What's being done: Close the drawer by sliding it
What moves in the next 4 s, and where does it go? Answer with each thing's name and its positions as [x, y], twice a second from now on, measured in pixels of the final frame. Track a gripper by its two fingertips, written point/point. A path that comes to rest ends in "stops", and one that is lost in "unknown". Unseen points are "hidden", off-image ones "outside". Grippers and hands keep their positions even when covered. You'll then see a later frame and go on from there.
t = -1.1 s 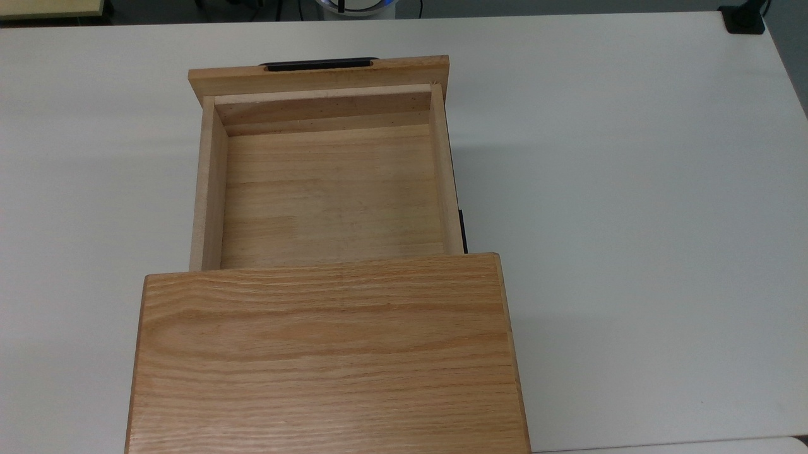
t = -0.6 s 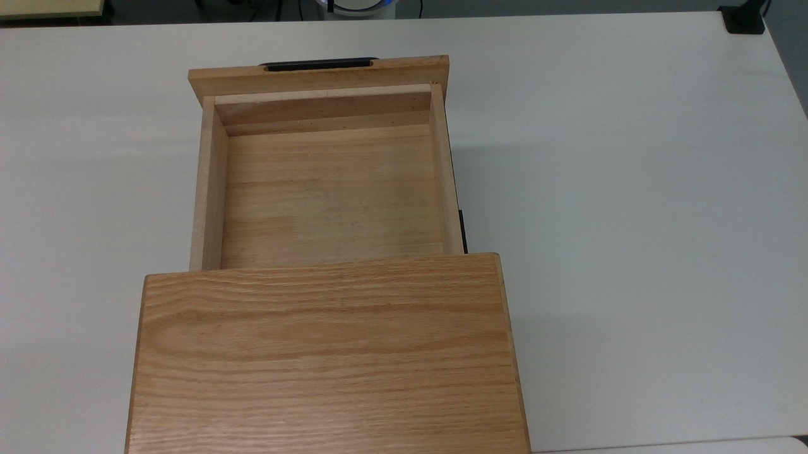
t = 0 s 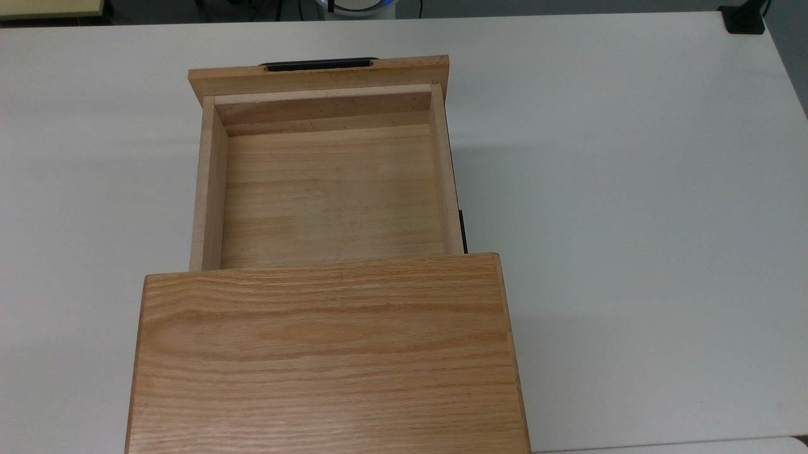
wooden drawer with black handle: [326, 179] [326, 179] [326, 179] [326, 184] [326, 262] [327, 353] [329, 397] [331, 404] [331, 404]
gripper: [256, 2]/[329, 8] outside outside [347, 69]/[348, 69] [336, 152]/[337, 152] [346, 251]/[346, 251] [364, 294]/[365, 294] [358, 277]/[361, 277] [330, 69]/[371, 68]

